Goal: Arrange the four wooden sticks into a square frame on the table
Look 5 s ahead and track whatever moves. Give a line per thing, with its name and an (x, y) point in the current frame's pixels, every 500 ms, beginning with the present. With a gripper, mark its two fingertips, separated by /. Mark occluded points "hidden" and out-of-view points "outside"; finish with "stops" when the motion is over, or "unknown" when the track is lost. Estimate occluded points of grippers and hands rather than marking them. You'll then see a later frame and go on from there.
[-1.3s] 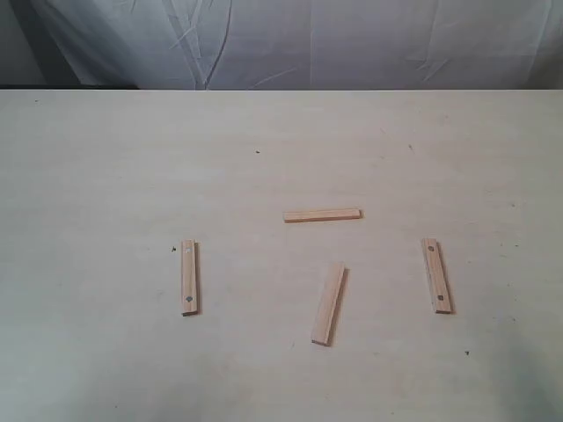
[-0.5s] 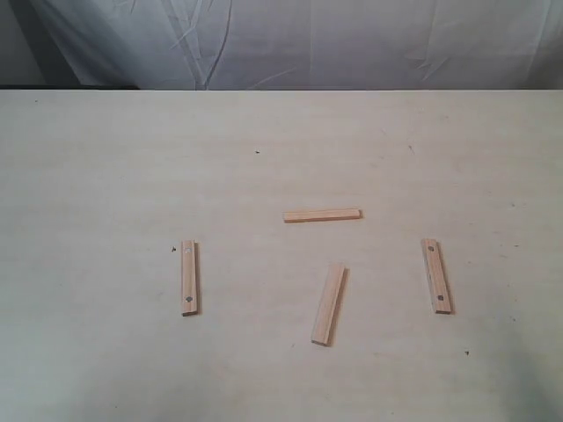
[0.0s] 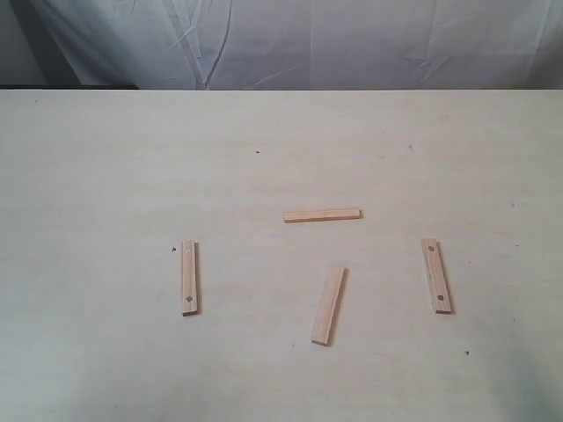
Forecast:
wooden stick with two dots: (436, 275) (436, 275) (436, 275) (436, 275) (436, 275) (436, 275) (436, 275) (436, 275) (436, 275) (412, 260) (381, 241)
robot's left gripper: outside outside outside outside outside outside outside outside (57, 205)/(58, 205) (93, 235)/(94, 235) (83, 230)/(83, 230)
robot's right gripper: outside outside outside outside outside (522, 216)/(522, 216) (437, 256)/(466, 260) (411, 241)/(439, 245) (406, 258)/(446, 263) (410, 275)/(445, 279) (404, 246)/(421, 248)

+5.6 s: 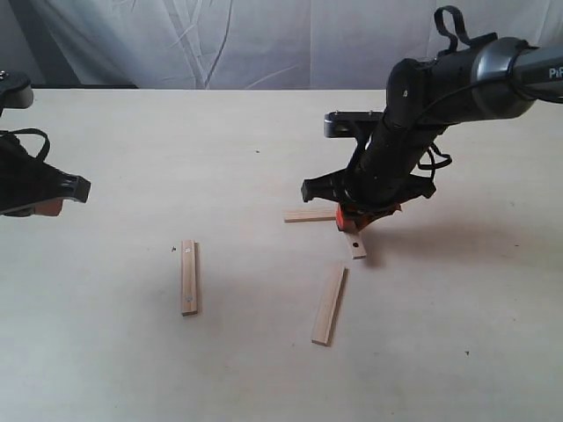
wooden stick with two dots: (351, 227) (357, 237) stops
plain wooden stick: (328, 304) (328, 304) (328, 304) (328, 304) (328, 304) (328, 304) (319, 270) (307, 227) (299, 219) (293, 229) (291, 232)
robot's left gripper: (58, 210)/(59, 210) (61, 205)/(62, 205) (151, 228)/(152, 228) (241, 275)/(242, 275) (319, 278)/(338, 286) (307, 299)/(340, 314) (310, 303)/(329, 312) (308, 230)/(325, 235) (294, 228)/(310, 229) (290, 228)/(308, 229) (250, 180)/(252, 180)
robot's right gripper: (338, 226)/(353, 225) (342, 232)/(363, 232) (398, 176)/(419, 180) (468, 140)/(468, 140) (495, 135)/(495, 135) (494, 131)/(494, 131) (493, 133)/(493, 133) (490, 140)/(490, 140) (490, 139)/(490, 139) (490, 139)/(490, 139) (484, 140)/(484, 140)

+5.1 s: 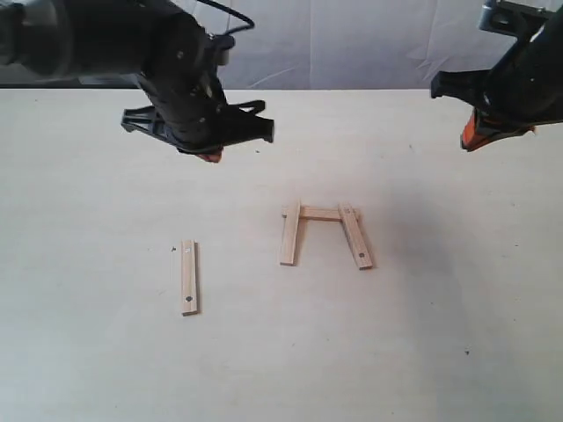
wooden stick with two dots: (189, 277) (189, 277) (189, 277) (189, 274) (215, 254) (314, 224) (333, 239) (328, 244) (331, 250) stops
robot's left gripper: (218, 158)/(218, 158) (74, 107)/(75, 107) (46, 148)/(46, 148) (51, 154)/(51, 154) (52, 154)/(52, 154) (58, 177)/(58, 177) (61, 176)/(61, 176) (62, 175)/(62, 175) (62, 173)/(62, 173) (107, 171)/(107, 171) (214, 203)/(214, 203)
robot's right gripper: (461, 145)/(461, 145) (276, 210)/(276, 210) (157, 270)/(188, 259) (171, 283)/(197, 275) (193, 247)/(210, 239) (316, 233)/(321, 219) (340, 252)/(340, 237) (330, 253)/(331, 238) (329, 258)/(330, 232) (342, 210)/(353, 185) (399, 206)/(410, 201)

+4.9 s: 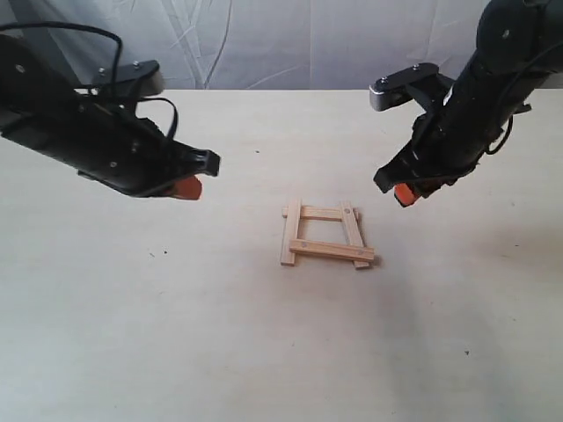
wooden stick with two dots: (332, 251) (332, 251) (332, 251) (325, 248) (319, 246) (319, 246) (319, 246) (320, 248) stops
robot's left gripper: (196, 192)/(197, 192) (239, 244)/(239, 244) (270, 258)/(270, 258) (278, 261)/(279, 261) (278, 262)/(278, 262) (263, 239)/(264, 239) (172, 187)/(172, 187) (102, 170)/(103, 170) (85, 197)/(85, 197) (86, 192)/(86, 192) (89, 192)/(90, 192)
robot's right gripper: (395, 202)/(417, 191) (382, 235)/(383, 235) (376, 253)/(377, 253) (384, 254)/(385, 254) (364, 258)/(364, 258) (365, 232)/(365, 231) (320, 197)/(320, 197) (280, 213)/(280, 213) (280, 214)/(280, 214) (287, 235)/(287, 235) (328, 195)/(328, 195)

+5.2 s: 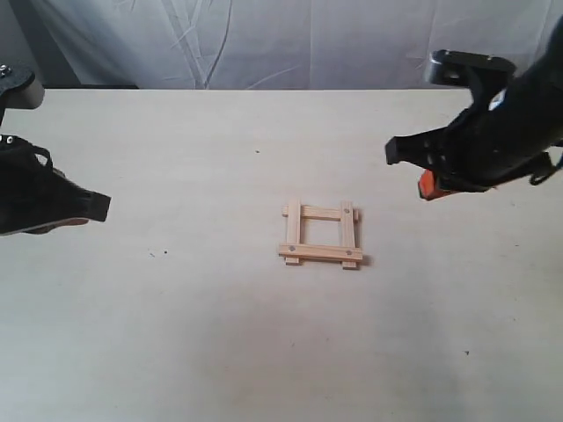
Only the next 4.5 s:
robot's left gripper: (87, 213)/(87, 213) (52, 237)/(53, 237) outside outside outside outside outside outside outside outside
robot's right gripper: (417, 193)/(417, 193) (517, 184)/(517, 184) outside outside outside outside stops

